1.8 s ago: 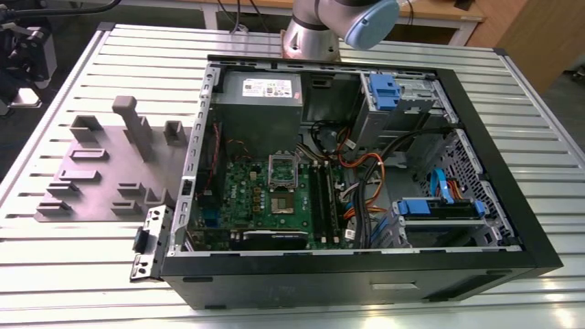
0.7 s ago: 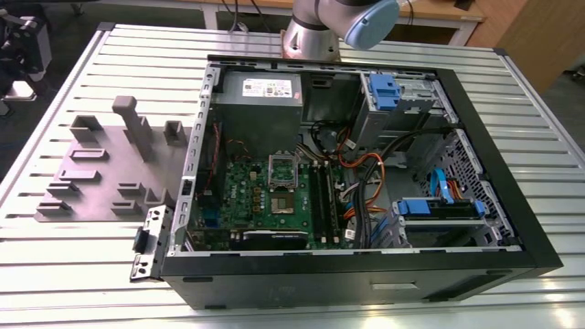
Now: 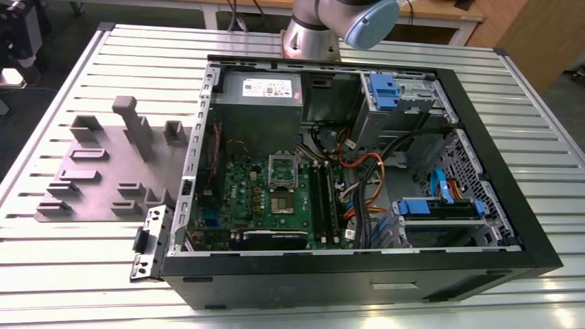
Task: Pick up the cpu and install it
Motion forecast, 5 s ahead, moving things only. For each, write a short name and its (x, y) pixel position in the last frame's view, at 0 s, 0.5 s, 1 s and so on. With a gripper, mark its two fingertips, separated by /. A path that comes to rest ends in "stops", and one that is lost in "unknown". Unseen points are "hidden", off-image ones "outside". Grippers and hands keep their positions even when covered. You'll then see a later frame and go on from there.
silver square CPU: (10, 79) (5, 74) (3, 72) (1, 68) (1, 66) (1, 66) (5, 66) (7, 67) stops
gripper: (38, 89)/(7, 89) (34, 84)/(2, 84) (32, 84)/(0, 84) (26, 77)/outside (25, 77)/outside (26, 77)/outside (31, 77)/outside (35, 78)/(3, 77) stops

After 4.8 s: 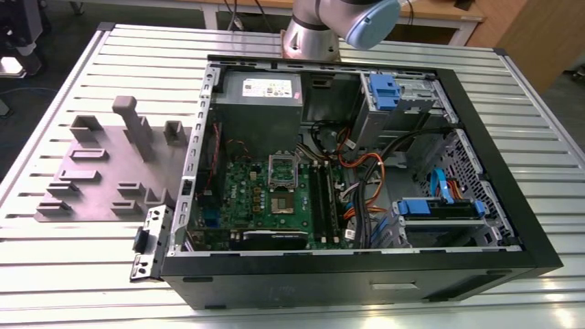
silver square CPU: (10, 68) (13, 68) (17, 68) (19, 68) (20, 70) (18, 76) (23, 78) (30, 78) (34, 79) (37, 79) (40, 80)
gripper: (37, 78)/(5, 77) (39, 78)/(7, 77) (44, 78)/(12, 78) (48, 78)/(15, 78) (48, 80)/(15, 80) (44, 87)/(10, 86) (50, 88)/(17, 88) (57, 89)/(24, 88) (61, 89)/(28, 88) (65, 89)/(32, 88) (66, 90)/(33, 90)

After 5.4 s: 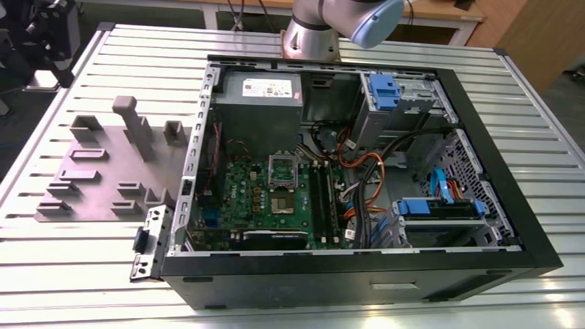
silver square CPU: (43, 80) (54, 82) (62, 82) (64, 82) (66, 82) (69, 82) (73, 82) (75, 82) (77, 83) stops
gripper: (70, 91)/(37, 90) (80, 91)/(47, 91) (89, 91)/(56, 91) (91, 91)/(58, 91) (92, 92)/(59, 91) (94, 92)/(61, 91) (97, 92)/(64, 91) (100, 92)/(67, 91) (102, 92)/(69, 91) stops

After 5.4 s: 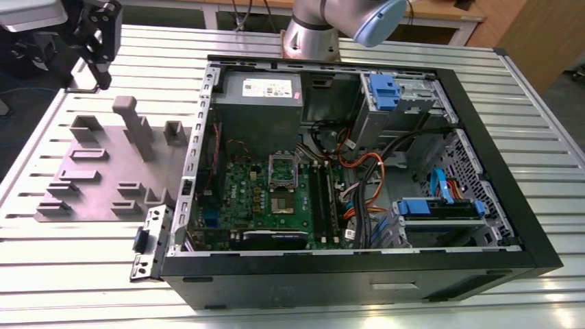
silver square CPU: (82, 83) (83, 83) (84, 83) (85, 83) (87, 83) (89, 83) (90, 83) stops
gripper: (107, 92)/(75, 91) (108, 92)/(76, 91) (110, 92)/(77, 91) (110, 92)/(78, 91) (111, 92)/(79, 91) (113, 92)/(81, 91) (116, 92)/(83, 91) stops

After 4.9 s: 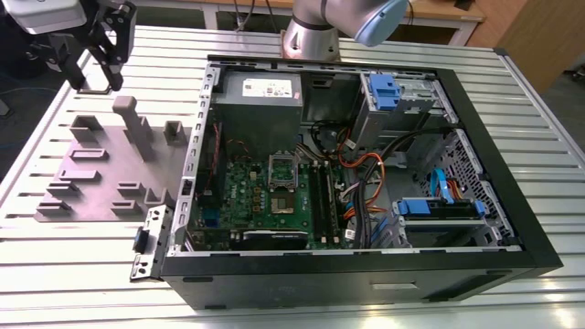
silver square CPU: (94, 84) (96, 85) (100, 85) (109, 85) (113, 85) (114, 85) (115, 85) (117, 85) stops
gripper: (119, 93)/(87, 92) (119, 93)/(87, 93) (124, 94)/(91, 93) (132, 94)/(100, 93) (138, 94)/(105, 93) (138, 94)/(106, 93) (139, 94)/(107, 93) stops

